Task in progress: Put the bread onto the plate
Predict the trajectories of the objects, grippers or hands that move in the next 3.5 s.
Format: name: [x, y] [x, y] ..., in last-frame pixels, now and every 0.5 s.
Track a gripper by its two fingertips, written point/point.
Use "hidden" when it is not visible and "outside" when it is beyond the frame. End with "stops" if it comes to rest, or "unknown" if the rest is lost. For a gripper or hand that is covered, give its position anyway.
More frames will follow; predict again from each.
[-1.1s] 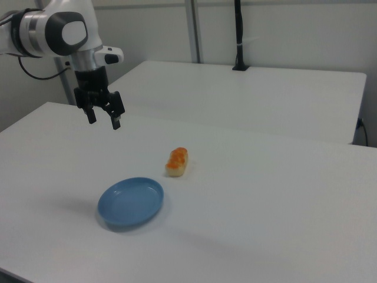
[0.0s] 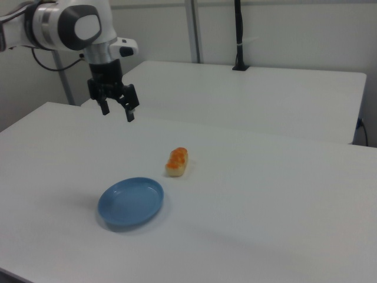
bread roll: [177, 162] [177, 162] [177, 162] [165, 165] [143, 173] [128, 180] [126, 188] [125, 196]
gripper: [132, 120]/[109, 114] [169, 124]/[147, 118] [185, 151]/[164, 149] [189, 161]/[172, 160] [167, 145]/[152, 143] [135, 185]/[118, 183] [137, 189]/[113, 185] [120, 134]/[95, 130]

